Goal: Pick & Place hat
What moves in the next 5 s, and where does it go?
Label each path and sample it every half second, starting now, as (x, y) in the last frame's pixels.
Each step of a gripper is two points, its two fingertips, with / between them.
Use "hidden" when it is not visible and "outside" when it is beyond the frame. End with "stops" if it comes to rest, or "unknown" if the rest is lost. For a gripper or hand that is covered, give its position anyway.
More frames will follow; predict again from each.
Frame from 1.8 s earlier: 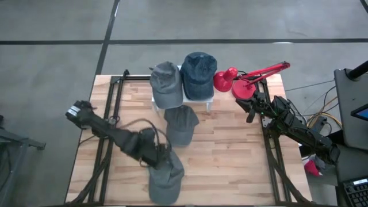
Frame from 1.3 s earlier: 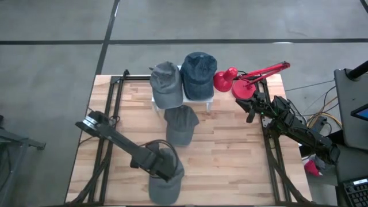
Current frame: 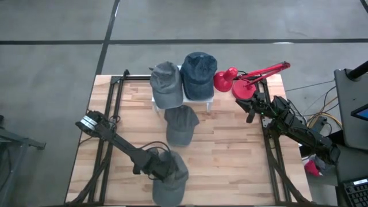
gray baseball cap: (170, 178) (172, 175) (173, 158) (171, 132) (167, 103) (166, 93) (166, 82) (165, 72) (167, 73) stops
robot's left gripper: (157, 171)/(164, 171) (163, 168)/(163, 168) (169, 151)/(169, 151) (160, 115)/(160, 115) (149, 91)/(149, 91) (149, 67)/(149, 67) (152, 61)/(152, 61) (152, 64)/(152, 64) (154, 69)/(154, 69) (153, 69)/(153, 68) (151, 70)/(152, 66)

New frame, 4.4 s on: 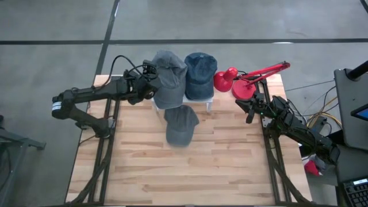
gray baseball cap: (168, 74) (166, 76) (164, 77) stops
gray baseball cap: (181, 125) (181, 125) (181, 125) (181, 125) (181, 125) (181, 125) (181, 125) (181, 126) (181, 131) (177, 139) (174, 144)
robot's left gripper: (153, 69)/(153, 68) (152, 70)/(153, 66) (146, 69)/(148, 63) (145, 67)/(149, 63) (154, 77)/(160, 77) (167, 104)/(173, 106) (176, 121)/(182, 124) (177, 127)/(183, 129) (176, 129)/(183, 130) (171, 147)/(178, 148) (172, 140)/(178, 140)

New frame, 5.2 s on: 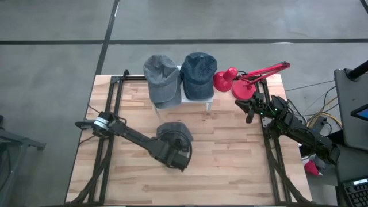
gray baseball cap: (174, 144) (174, 144) (174, 144) (173, 144) (171, 144) (168, 145) (167, 147) (170, 154) (179, 152) (178, 129) (169, 93)
robot's left gripper: (174, 139)/(179, 140) (173, 139)/(180, 139) (173, 140)/(188, 141) (175, 141)/(188, 141) (168, 147)/(181, 147) (173, 145)/(174, 145) (173, 145)/(173, 145) (175, 152)/(175, 152) (182, 157)/(182, 157) (187, 135)/(187, 135) (174, 88)/(174, 88)

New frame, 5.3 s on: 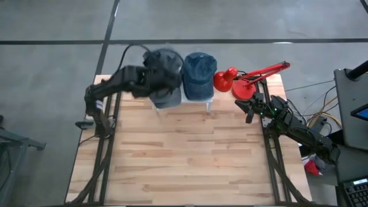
gray baseball cap: (164, 72) (164, 76) (165, 80) stops
robot's left gripper: (165, 70)/(165, 70) (165, 68)/(165, 68) (167, 78)/(167, 78) (170, 81)/(170, 81) (170, 82)/(173, 82) (166, 79)/(174, 80) (165, 72)/(174, 72) (168, 84)/(176, 87) (169, 107)/(176, 113) (157, 103)/(164, 110) (152, 107)/(156, 115)

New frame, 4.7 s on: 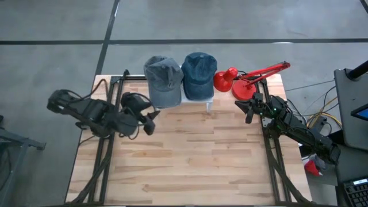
robot's left gripper: (153, 102)/(159, 109) (153, 113)/(155, 121) (145, 114)/(146, 121) (140, 108)/(141, 116) (136, 107)/(138, 114) (138, 110)/(139, 117) (140, 113)/(142, 120) stops
robot's right gripper: (235, 103)/(235, 102) (234, 103)/(235, 103) (234, 105)/(234, 104) (234, 105)/(234, 104) (234, 105)/(234, 104) (234, 104)/(234, 104) (234, 104)/(234, 104) (235, 100)/(235, 100) (235, 101)/(235, 100) (235, 103)/(235, 102) (234, 113)/(234, 112)

